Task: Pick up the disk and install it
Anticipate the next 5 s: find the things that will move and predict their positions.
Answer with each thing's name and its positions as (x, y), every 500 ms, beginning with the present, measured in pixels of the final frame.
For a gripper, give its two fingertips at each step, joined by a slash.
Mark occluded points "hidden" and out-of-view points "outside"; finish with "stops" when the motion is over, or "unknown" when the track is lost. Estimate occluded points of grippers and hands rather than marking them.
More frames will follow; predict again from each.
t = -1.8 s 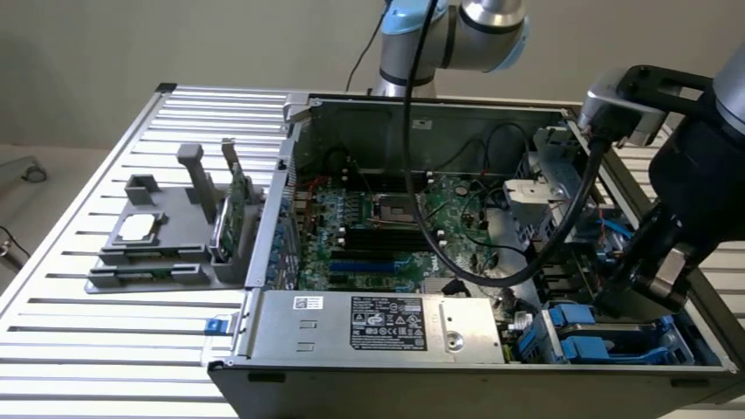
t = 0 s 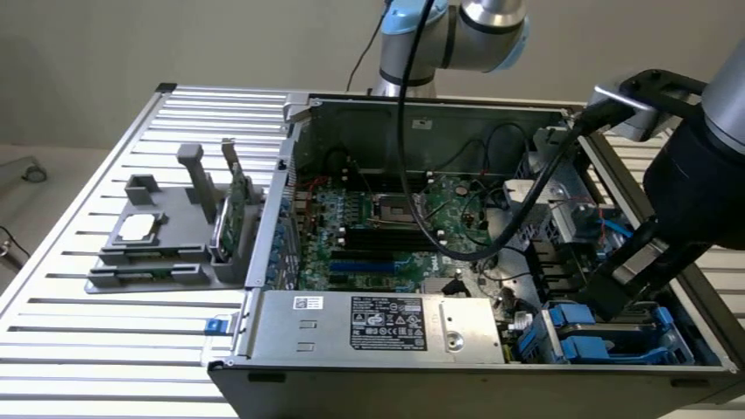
gripper: (628, 286)/(601, 310) (630, 290)/(599, 310) (631, 294)/(597, 311) (633, 297)/(596, 311) (634, 301)/(594, 312) (635, 305)/(593, 312) (635, 309)/(592, 313) stops

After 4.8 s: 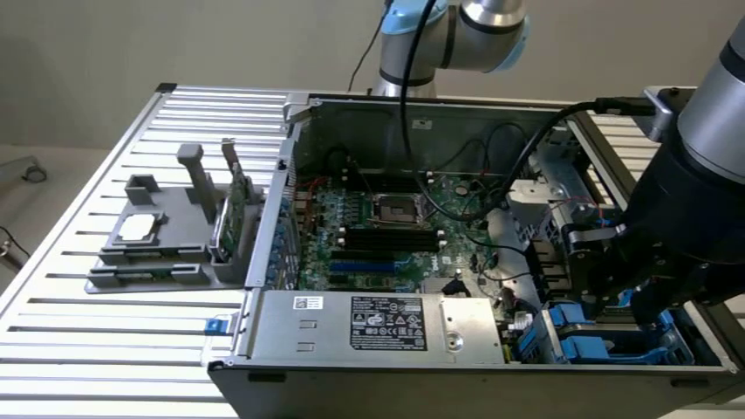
gripper: (636, 313)/(589, 309) (636, 307)/(590, 304) (639, 302)/(594, 298) (646, 297)/(601, 294) (652, 295)/(607, 291) (655, 293)/(611, 290) (650, 294)/(616, 290) (655, 288)/(620, 285) (653, 287)/(618, 283) (647, 280)/(613, 276) (643, 272)/(609, 268)

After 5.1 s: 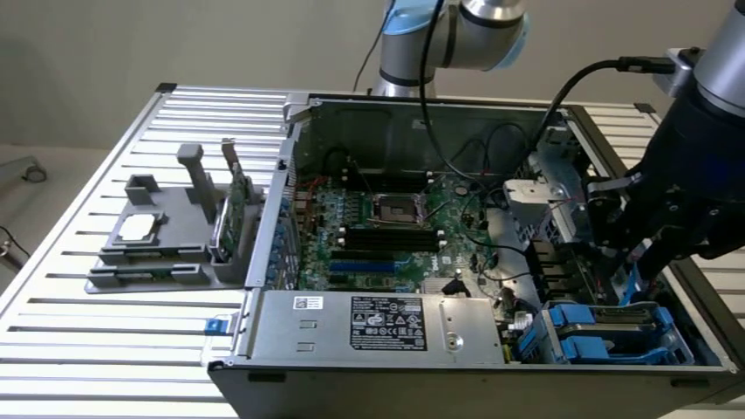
gripper: (642, 271)/(608, 267) (643, 266)/(610, 262) (647, 267)/(614, 262) (649, 269)/(615, 264) (649, 271)/(614, 265) (648, 274)/(614, 267) (638, 275)/(622, 272) (634, 275)/(626, 274) (635, 270)/(626, 268) stops

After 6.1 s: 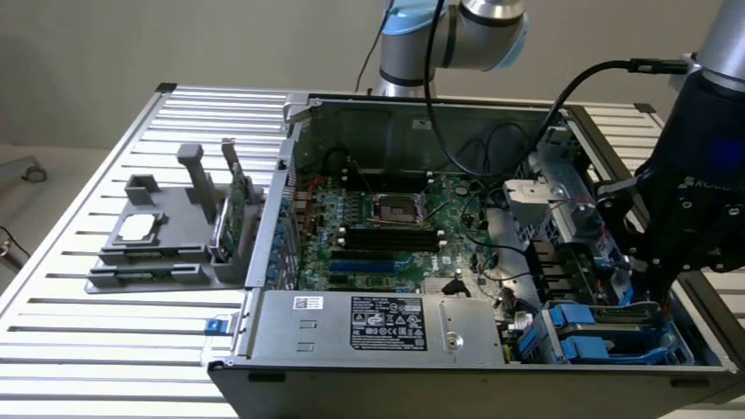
gripper: (650, 289)/(640, 287) (648, 299)/(639, 297) (647, 309)/(638, 307) (657, 315)/(629, 309) (662, 316)/(625, 308) (661, 317)/(624, 308) (659, 319)/(622, 308) (656, 320)/(619, 307) (648, 312)/(613, 298) (643, 304)/(609, 290) (640, 298)/(607, 283)

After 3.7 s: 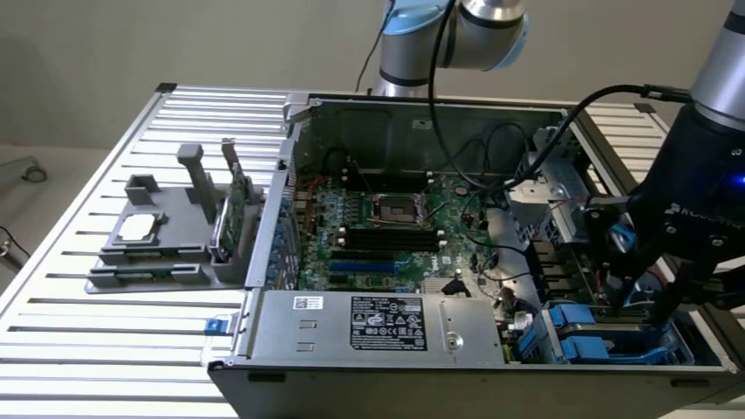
gripper: (653, 317)/(617, 304) (646, 308)/(611, 294) (641, 301)/(608, 287) (640, 295)/(607, 280) (639, 290)/(608, 275) (639, 286)/(608, 270) (641, 286)/(610, 270) (646, 294)/(614, 278) (652, 304)/(619, 287) (654, 309)/(621, 291) (658, 311)/(624, 294)

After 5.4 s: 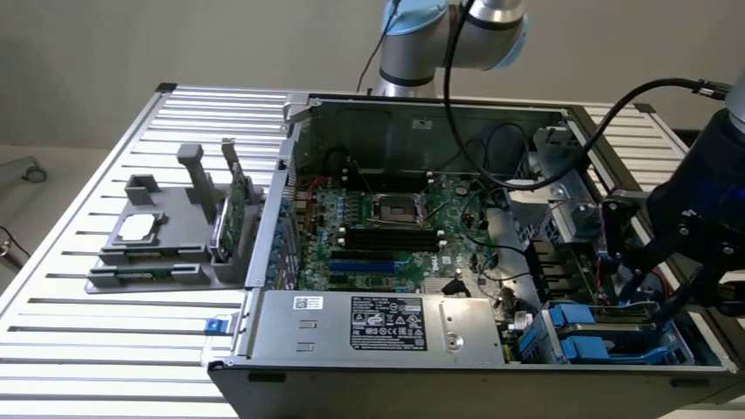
gripper: (661, 313)/(627, 295) (662, 314)/(628, 295) (667, 315)/(634, 296) (670, 317)/(637, 298) (669, 322)/(636, 302) (668, 328)/(635, 307) (667, 330)/(635, 308) (668, 331)/(636, 309) stops

